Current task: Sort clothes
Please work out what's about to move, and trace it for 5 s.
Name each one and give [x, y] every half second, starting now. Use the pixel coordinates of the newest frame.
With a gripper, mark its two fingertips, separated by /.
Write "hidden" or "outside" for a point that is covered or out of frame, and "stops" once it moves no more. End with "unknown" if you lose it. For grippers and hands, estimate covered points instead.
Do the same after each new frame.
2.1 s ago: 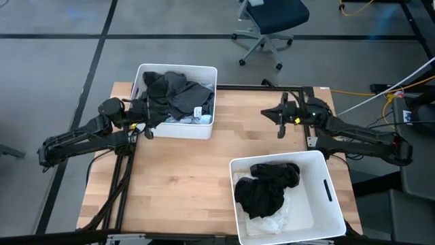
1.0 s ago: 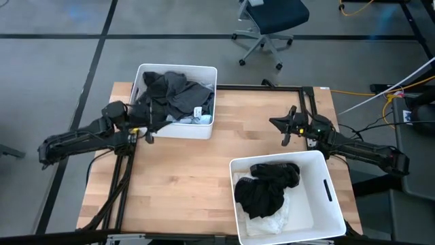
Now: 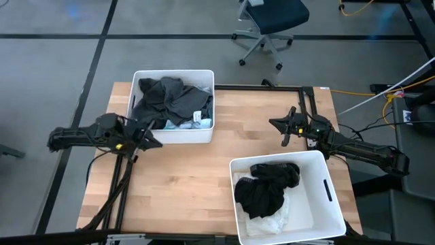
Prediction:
robot's left gripper: [162, 146]/[162, 146] [155, 162]/[155, 162] [172, 145]/[172, 145] [174, 140]/[174, 140] [174, 143]/[174, 143] stops

